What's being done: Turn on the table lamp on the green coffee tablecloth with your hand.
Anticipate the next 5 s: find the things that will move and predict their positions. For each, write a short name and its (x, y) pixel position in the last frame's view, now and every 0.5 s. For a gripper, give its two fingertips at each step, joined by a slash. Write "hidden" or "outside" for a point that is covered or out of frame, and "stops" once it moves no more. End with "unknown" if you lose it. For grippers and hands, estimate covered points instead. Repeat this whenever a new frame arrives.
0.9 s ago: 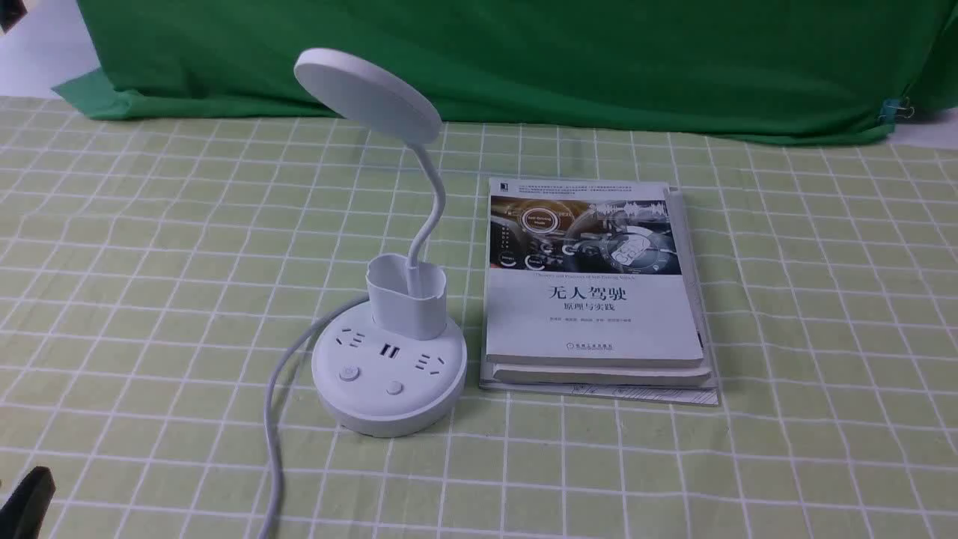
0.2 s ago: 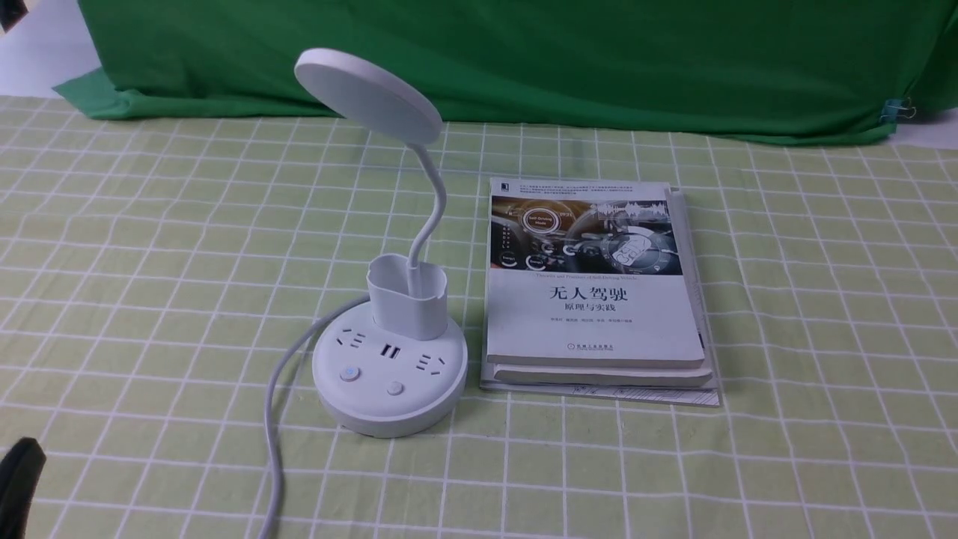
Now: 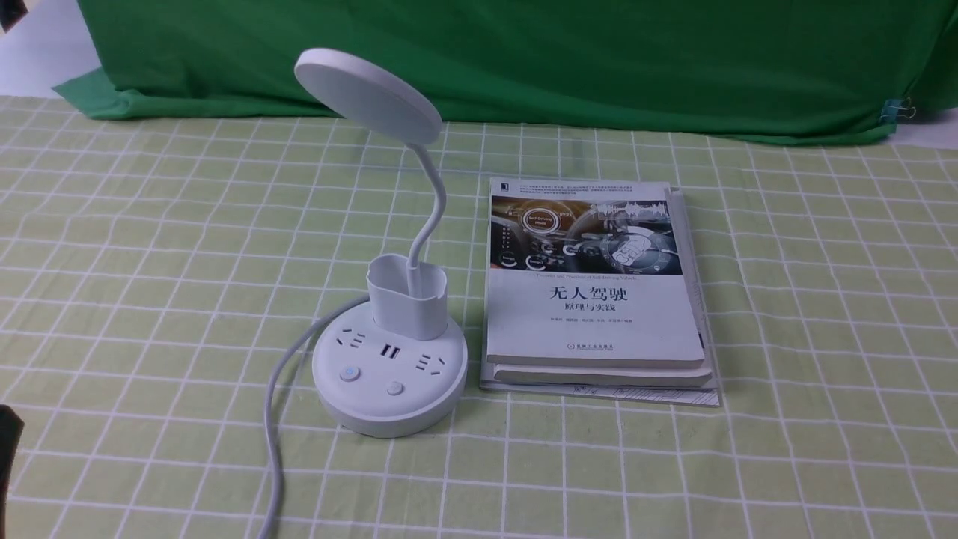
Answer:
robot's left gripper: outside/(1, 422) outside outside (58, 261)/(98, 256) (320, 373)/(344, 381) (379, 356)/(379, 356) (399, 362)/(399, 363) (410, 374)/(411, 374) (340, 341)/(341, 341) (217, 420)/(217, 420) (179, 417)/(179, 417)

